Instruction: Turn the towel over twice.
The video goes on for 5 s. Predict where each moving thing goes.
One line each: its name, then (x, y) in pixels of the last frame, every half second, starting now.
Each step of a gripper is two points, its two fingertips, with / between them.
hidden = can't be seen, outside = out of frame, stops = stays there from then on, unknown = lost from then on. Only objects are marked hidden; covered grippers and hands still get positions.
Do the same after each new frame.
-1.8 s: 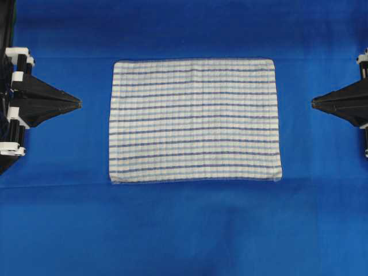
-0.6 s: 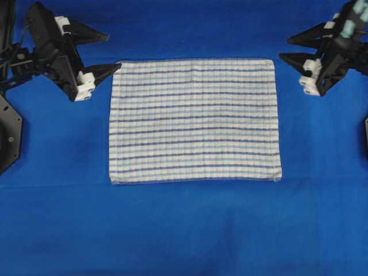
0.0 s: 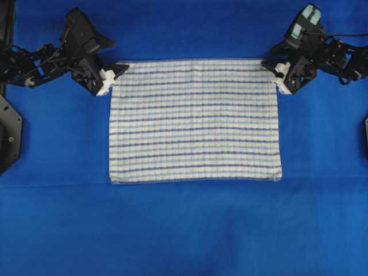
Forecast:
blue-striped white towel: (195, 121) (195, 118) (196, 93) (198, 67) (200, 40) (201, 21) (198, 55) (196, 97) (197, 122) (197, 126) (197, 131)
robot's left gripper: (116, 39)/(132, 67) (123, 56)/(124, 59) (126, 51)/(127, 53) (132, 4)/(133, 6) outside outside (120, 31)/(120, 35) (121, 122)/(121, 126) (128, 168)/(127, 171) (127, 176)/(127, 179) (131, 164)/(125, 192)
robot's right gripper: (262, 70)/(276, 47) (265, 62)/(271, 54) (266, 58)/(271, 50) (270, 18)/(278, 9) outside outside (289, 40)/(294, 26) (281, 119)/(282, 105) (275, 174)/(274, 160) (274, 185)/(272, 172) (277, 196)/(272, 162)

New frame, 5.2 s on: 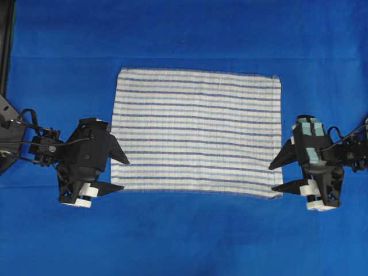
blue-striped white towel: (197, 132) (197, 132) (197, 132) (197, 132) (197, 132) (197, 132) (196, 128) (194, 97) (193, 46) (194, 15) (192, 7)
robot's left gripper: (132, 164)/(126, 192) (129, 139)/(123, 171) (124, 121)/(119, 153) (128, 71)/(133, 100) (132, 59)/(139, 84) (133, 65)/(138, 80) (131, 73)/(132, 75) (132, 32)/(133, 35) outside outside outside
robot's right gripper: (277, 196)/(271, 161) (281, 156)/(277, 117) (281, 133)/(281, 94) (266, 98)/(277, 68) (263, 88)/(276, 62) (263, 89)/(274, 68) (265, 81)/(270, 73) (268, 43)/(274, 34) outside outside outside

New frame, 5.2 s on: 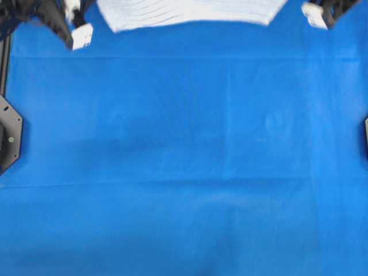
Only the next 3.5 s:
blue-striped white towel: (191, 3) (199, 66) (192, 95) (191, 107) (191, 114) (192, 119) (193, 122) (194, 125)
robot's left gripper: outside (109, 60)/(110, 64) (110, 128)/(110, 131) (118, 153)/(118, 156) (118, 163)/(117, 166) (125, 152)/(117, 186) (119, 143)/(110, 178) (87, 102)/(80, 142)
robot's right gripper: outside (291, 54)/(295, 41) (287, 124)/(288, 111) (279, 157)/(280, 146) (276, 178)/(275, 167) (275, 192)/(274, 157) (281, 179)/(278, 140) (315, 127)/(316, 84)

